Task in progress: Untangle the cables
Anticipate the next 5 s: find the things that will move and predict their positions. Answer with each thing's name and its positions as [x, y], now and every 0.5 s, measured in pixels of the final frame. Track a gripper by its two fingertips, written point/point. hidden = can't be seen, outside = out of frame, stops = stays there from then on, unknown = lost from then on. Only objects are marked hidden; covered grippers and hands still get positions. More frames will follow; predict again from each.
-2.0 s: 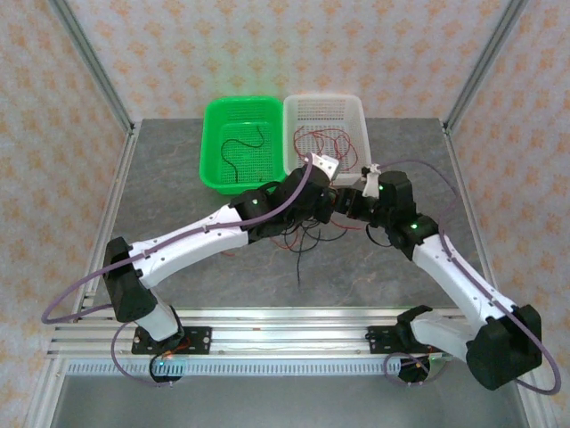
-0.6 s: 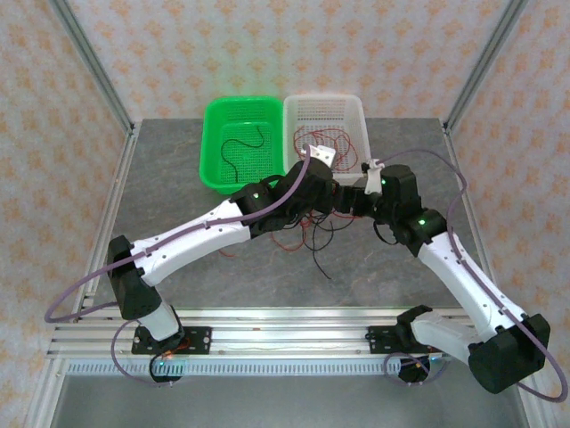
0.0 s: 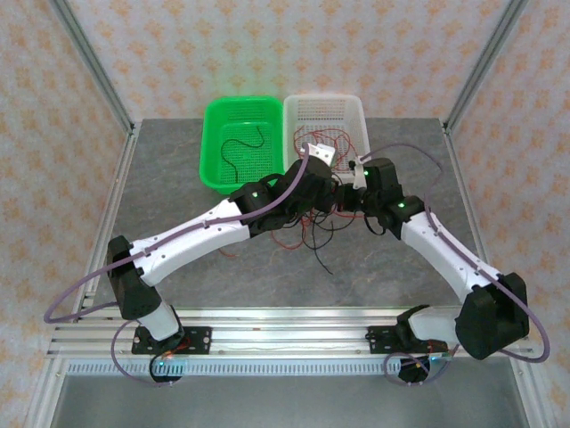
black cable: [320, 223] [321, 239] [326, 238] [328, 216] [324, 203] [325, 194] [335, 182] [335, 178] [329, 186] [321, 197] [318, 199]
red cable: [324, 212] [313, 209] [318, 225] [321, 220] [321, 205] [323, 199] [338, 200] [334, 196] [319, 209] [317, 230] [319, 235]
robot's left gripper: [327, 179]/[327, 179] [319, 157]/[319, 157] [308, 142]/[308, 142] [310, 201]/[321, 206] [334, 199]/[348, 213] [337, 192]/[340, 194] [289, 210]/[289, 210] [275, 207]/[285, 211] [283, 185]/[290, 189] [278, 201]/[290, 217] [289, 196]/[302, 225]
robot's right gripper: [337, 193]/[338, 193] [349, 224]/[349, 224] [361, 231]/[361, 231] [352, 196]/[352, 196] [344, 184]/[344, 184] [346, 178]/[346, 178] [357, 154]/[357, 154] [355, 151]/[355, 151] [345, 162]/[345, 162] [338, 171]/[338, 171] [332, 178]/[332, 177]

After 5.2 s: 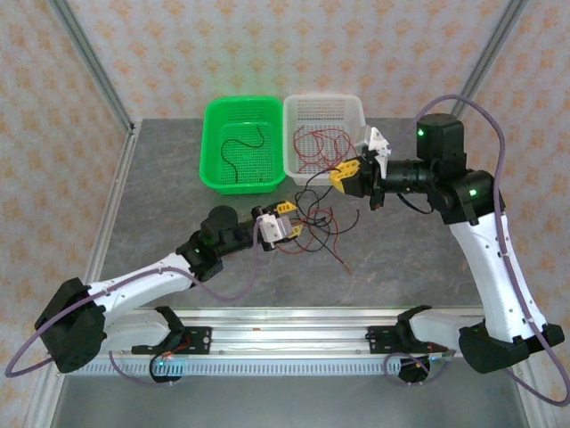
black cable: [319, 198] [323, 164] [299, 97] [273, 95] [245, 138] [245, 151] stops
red cable: [321, 232] [297, 222] [279, 223] [270, 223] [268, 222] [264, 211] [262, 204] [273, 189] [291, 168] [310, 147] [325, 143]
robot's left gripper: [296, 207]/[302, 223] [281, 221]/[282, 221] [258, 217]/[258, 217] [256, 211]/[256, 211] [255, 207]/[255, 207] [247, 193]/[247, 193] [243, 187]/[244, 187] [257, 161]/[257, 161] [292, 120]/[292, 120] [312, 101]/[313, 101] [323, 118]/[323, 118]
robot's right gripper: [331, 177]/[331, 177] [344, 130]/[344, 130] [343, 51]/[343, 51] [266, 60]/[266, 60] [251, 122]/[251, 122] [256, 136]/[260, 135] [255, 132]/[276, 126] [292, 113]/[326, 109] [353, 156]/[387, 160] [357, 179]/[388, 185] [355, 184]/[385, 189]

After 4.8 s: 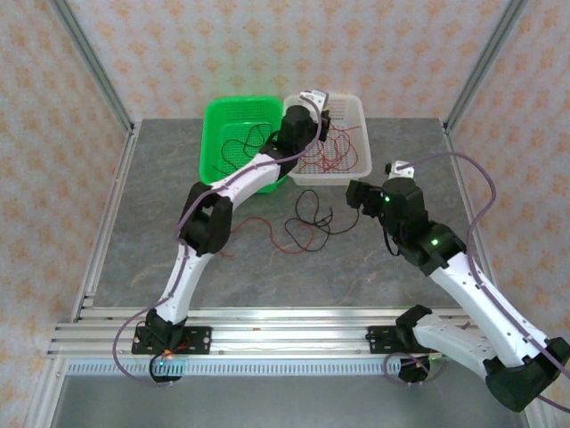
black cable: [310, 212] [310, 212] [310, 212] [310, 212] [310, 212] [310, 213] [310, 214] [310, 215] [312, 217] [318, 215] [324, 207]
robot's left gripper: [322, 107]/[323, 107] [320, 129]/[321, 129] [312, 131]/[324, 136] [310, 125]/[323, 133] [301, 127]/[315, 134] [251, 170]/[266, 173] [237, 203]/[250, 204] [238, 209]/[251, 210] [264, 207]/[275, 213] [290, 209]/[301, 221] [318, 226]/[328, 245]
robot's right gripper: [356, 183]/[387, 189] [353, 183]/[383, 188] [352, 183]/[383, 189] [352, 187]/[382, 194] [336, 208]/[362, 214] [318, 230]/[339, 234] [323, 236]/[335, 239] [332, 238]/[332, 238] [322, 207]/[322, 207] [328, 200]/[328, 200] [330, 193]/[330, 193]

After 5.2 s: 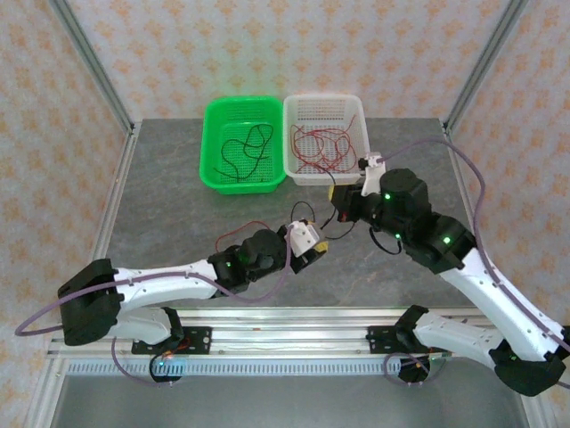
black cable: [326, 202] [335, 189] [297, 154] [260, 119] [243, 129] [246, 148] [249, 153] stops
robot's left gripper: [317, 227]/[326, 241] [297, 229]/[306, 239] [275, 221]/[289, 232] [250, 218]/[279, 237] [248, 224]/[274, 243] [238, 215]/[268, 224] [236, 209]/[264, 210] [232, 216]/[255, 212] [255, 234]/[274, 234] [260, 240]/[275, 242] [266, 242]/[275, 243]
robot's right gripper: [332, 188]/[332, 188] [349, 169]/[349, 169] [333, 122]/[333, 122] [271, 79]/[271, 79] [250, 93]/[251, 93] [259, 133]/[259, 133] [254, 142]/[268, 134] [260, 130]/[279, 124] [293, 160]/[316, 157] [319, 172]/[343, 171] [323, 175]/[347, 174]

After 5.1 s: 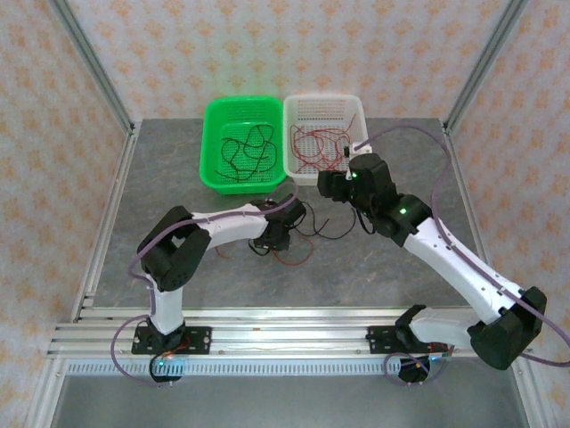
red cable: [268, 243] [285, 215] [302, 187] [319, 159] [335, 143] [330, 144] [321, 147] stops
robot's left gripper: [269, 242]/[274, 242] [275, 231]/[275, 231] [292, 198]/[292, 198] [306, 140]/[306, 140] [329, 105]/[329, 105] [325, 107]/[325, 107] [319, 120]/[319, 120] [308, 141]/[316, 144] [309, 122]/[327, 129] [289, 130]/[310, 138] [256, 168]/[278, 171]
robot's right gripper: [325, 174]/[348, 173] [330, 179]/[353, 179] [336, 193]/[356, 197] [347, 192]/[365, 201] [348, 203]/[365, 212] [351, 206]/[368, 216] [353, 212]/[371, 222] [354, 215]/[371, 225] [348, 226]/[367, 234] [333, 237]/[353, 237] [297, 244]/[313, 232]

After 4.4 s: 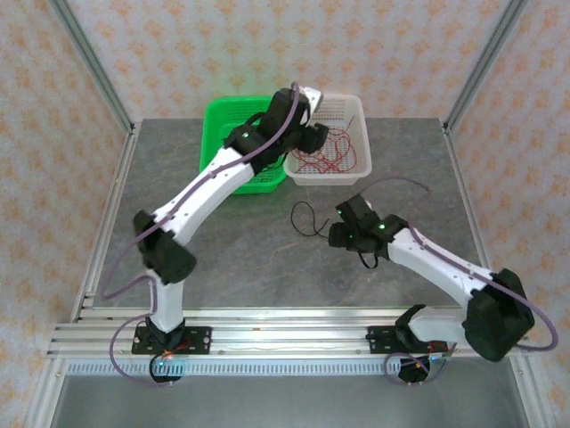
black cable: [321, 223] [321, 223] [321, 223] [311, 220] [295, 214] [279, 202] [268, 166] [257, 129] [243, 129] [252, 159] [254, 160]
robot's left gripper: [298, 121]/[319, 128] [260, 165]/[281, 169] [238, 179]/[260, 181] [228, 186]/[250, 186] [225, 192]/[246, 192] [226, 191]/[246, 192] [221, 196]/[240, 196] [211, 202]/[230, 202] [209, 203]/[229, 203] [210, 203]/[229, 203] [215, 202]/[236, 202]
robot's right gripper: [336, 236]/[357, 239] [302, 242]/[319, 232] [290, 237]/[300, 223] [298, 236]/[301, 231] [290, 237]/[290, 237] [281, 207]/[281, 207] [294, 154]/[294, 154] [241, 93]/[241, 93] [223, 112]/[223, 112] [241, 148]/[241, 148] [238, 152]/[251, 154]

